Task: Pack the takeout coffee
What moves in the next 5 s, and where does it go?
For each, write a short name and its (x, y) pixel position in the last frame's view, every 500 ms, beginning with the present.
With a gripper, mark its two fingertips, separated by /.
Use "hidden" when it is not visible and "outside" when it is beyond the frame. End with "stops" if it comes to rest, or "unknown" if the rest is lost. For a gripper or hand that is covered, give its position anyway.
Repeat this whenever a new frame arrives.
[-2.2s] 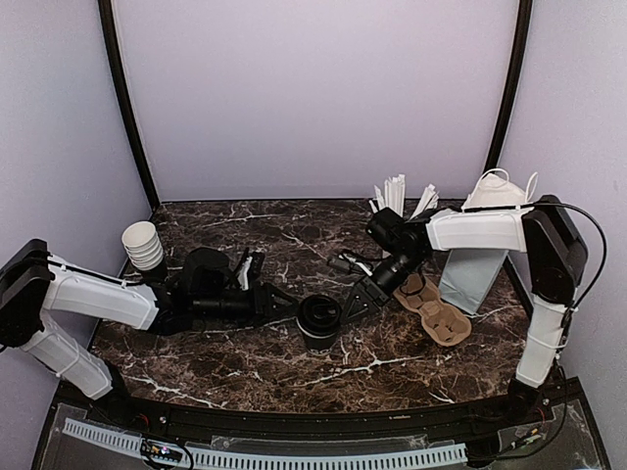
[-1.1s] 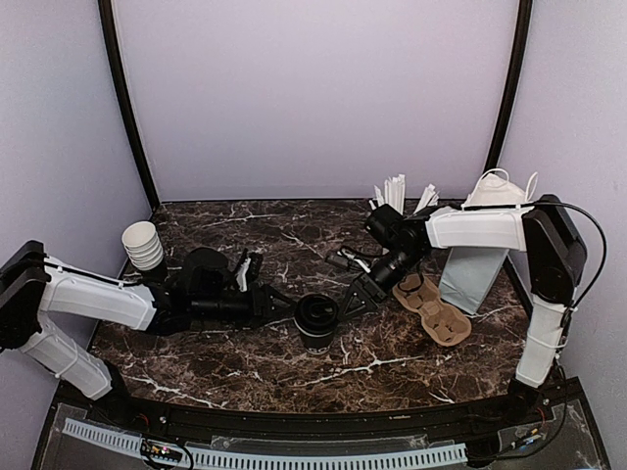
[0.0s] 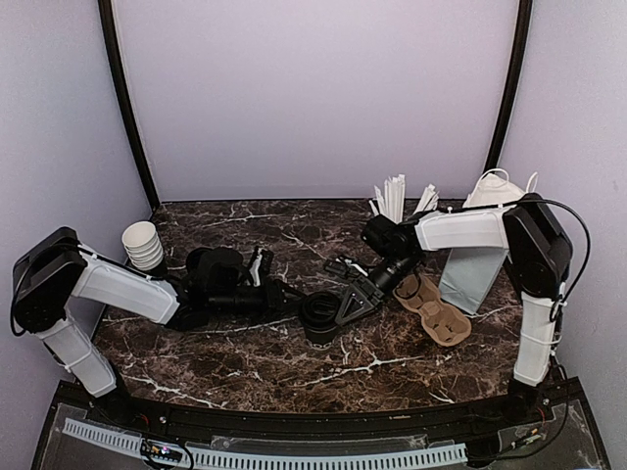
black lidded coffee cup: (320, 318) (328, 316) (335, 313) stops
robot's left gripper: (298, 310)/(305, 305) (295, 305)/(305, 302) (310, 298)/(320, 297) (312, 290)/(324, 289) (303, 284)/(318, 282) (311, 311)/(328, 306) (319, 299)/(333, 294) (307, 285)/(322, 280) (309, 305)/(320, 300) (314, 305)/(323, 300) (299, 303)/(308, 297)
robot's right gripper: (339, 322)/(344, 323) (341, 315)/(344, 313) (353, 309)/(359, 302) (355, 311)/(361, 303) (359, 302)/(365, 291) (349, 298)/(355, 288) (361, 310)/(364, 300) (366, 308)/(371, 302) (363, 302)/(368, 298) (361, 298)/(366, 296) (360, 297)/(365, 295)

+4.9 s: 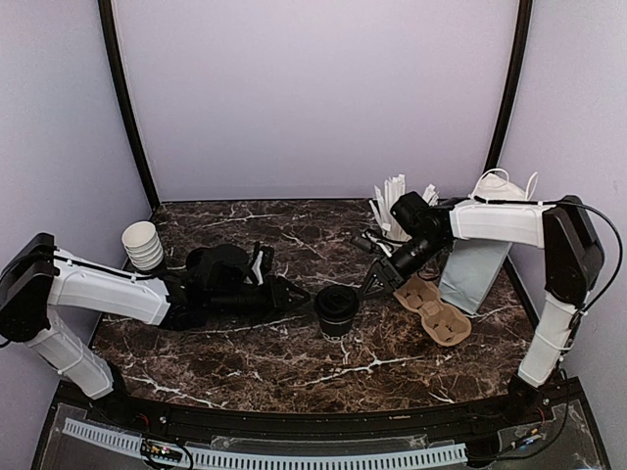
robot's left gripper: (300, 303)/(309, 297) (304, 312)/(313, 307) (301, 306)/(310, 300) (307, 307)/(315, 301) (312, 307)/(319, 302) (317, 307)/(321, 304) (316, 310)/(319, 307) (315, 312)/(317, 309) (312, 288)/(320, 286) (294, 285)/(308, 281) (297, 310)/(306, 303)
robot's right gripper: (360, 297)/(365, 294) (360, 297)/(366, 294) (360, 297)/(366, 294) (360, 297)/(366, 294) (359, 297)/(367, 294) (361, 297)/(367, 295) (358, 298)/(364, 297) (357, 295)/(363, 290) (360, 315)/(365, 307) (367, 307)/(372, 299) (361, 298)/(368, 292)

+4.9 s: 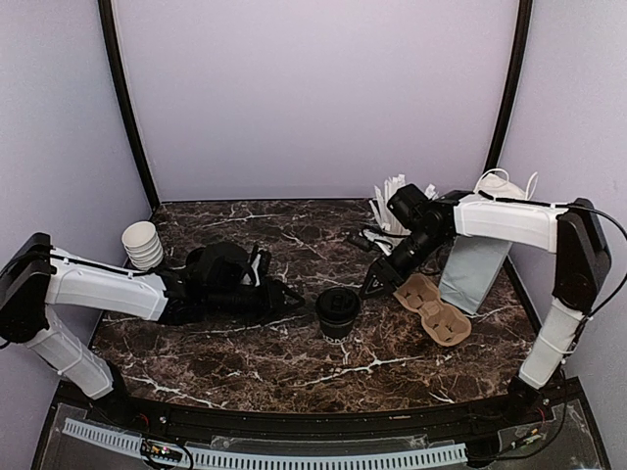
black lidded coffee cup: (337, 313) (338, 313) (340, 313) (339, 313) (340, 314) (339, 316) (340, 316) (339, 316) (338, 318) (342, 322) (345, 324)
robot's left gripper: (294, 309)/(304, 302) (308, 311)/(316, 305) (312, 310)/(320, 304) (316, 307)/(320, 303) (324, 298)/(330, 294) (326, 282)/(337, 277) (300, 309)/(312, 301) (314, 315)/(322, 308) (312, 314)/(322, 306) (316, 306)/(327, 299) (305, 307)/(315, 299)
robot's right gripper: (362, 297)/(368, 291) (358, 300)/(366, 294) (357, 302)/(364, 297) (356, 308)/(362, 306) (360, 319)/(366, 314) (363, 322)/(368, 313) (366, 302)/(372, 297) (362, 300)/(369, 295) (362, 311)/(369, 305) (368, 321)/(373, 314) (375, 315)/(380, 309)

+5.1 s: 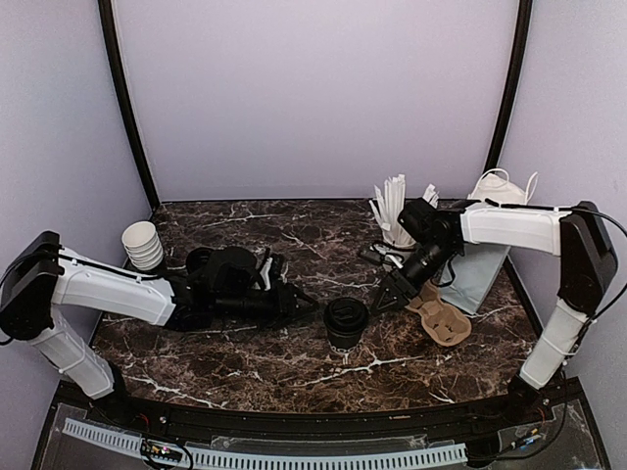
robot's left gripper: (308, 313)/(317, 306) (313, 322)/(322, 316) (318, 322)/(326, 315) (323, 321)/(329, 316) (325, 324)/(328, 320) (325, 315)/(329, 312) (318, 296)/(326, 295) (308, 261)/(326, 263) (315, 271)/(344, 301) (336, 294)/(364, 328) (335, 302)/(358, 328)
robot's right gripper: (373, 312)/(379, 306) (368, 309)/(375, 304) (368, 309)/(374, 304) (369, 310)/(376, 307) (369, 312)/(376, 311) (371, 310)/(378, 307) (372, 304)/(380, 296) (382, 289)/(388, 276) (434, 274)/(436, 246) (463, 268)/(469, 242) (464, 266)/(471, 241)

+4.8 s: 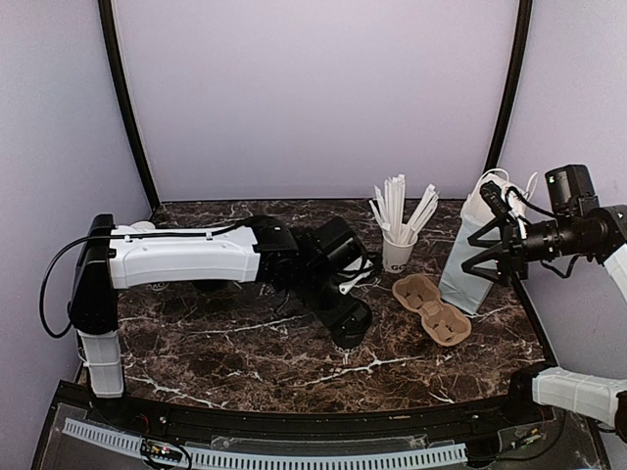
black lidded coffee cup: (349, 323) (349, 322) (323, 308) (236, 280) (208, 299) (209, 301) stops
white paper bag with handles: (482, 244) (482, 244) (482, 244) (482, 244) (484, 243) (494, 240) (503, 237) (511, 230) (512, 204) (476, 189) (416, 220)
robot's left gripper: (334, 300)/(359, 329) (338, 301)/(360, 326) (317, 293)/(339, 314) (207, 262)/(233, 272) (187, 283)/(213, 291) (187, 288)/(217, 295) (186, 285)/(216, 292) (182, 269)/(213, 275) (191, 249)/(216, 254) (192, 245)/(216, 251) (188, 243)/(213, 249)
robot's right gripper: (464, 266)/(471, 241) (464, 265)/(471, 242) (461, 259)/(469, 240) (472, 196)/(489, 186) (519, 174)/(546, 175) (509, 204)/(532, 207) (523, 215)/(529, 217) (543, 176)/(543, 177) (550, 160)/(550, 160) (533, 139)/(533, 139) (481, 141)/(481, 140)

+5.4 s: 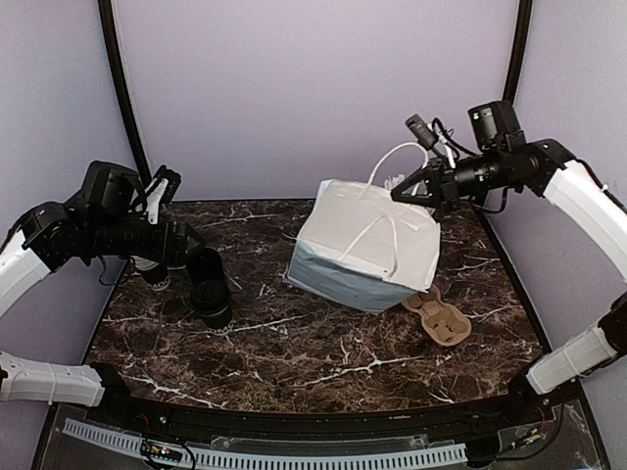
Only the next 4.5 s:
white paper bag with handles: (365, 246) (361, 303) stops
brown cardboard cup carrier: (431, 309) (431, 309) (431, 309) (431, 309) (431, 309) (431, 309) (431, 309) (431, 309) (433, 309) (450, 303)
robot's left gripper: (177, 237)/(205, 243) (184, 229)/(214, 235) (202, 211)/(232, 219) (219, 204)/(247, 214) (216, 202)/(244, 211) (212, 205)/(241, 213) (212, 206)/(241, 214) (213, 211)/(242, 219) stops
robot's right gripper: (393, 196)/(393, 196) (363, 238)/(364, 237) (409, 229)/(411, 212) (446, 293)/(454, 283) (433, 307)/(444, 294) (426, 309)/(437, 296) (427, 316)/(439, 302) (439, 309)/(454, 296) (449, 313)/(464, 298) (464, 288)/(478, 276)

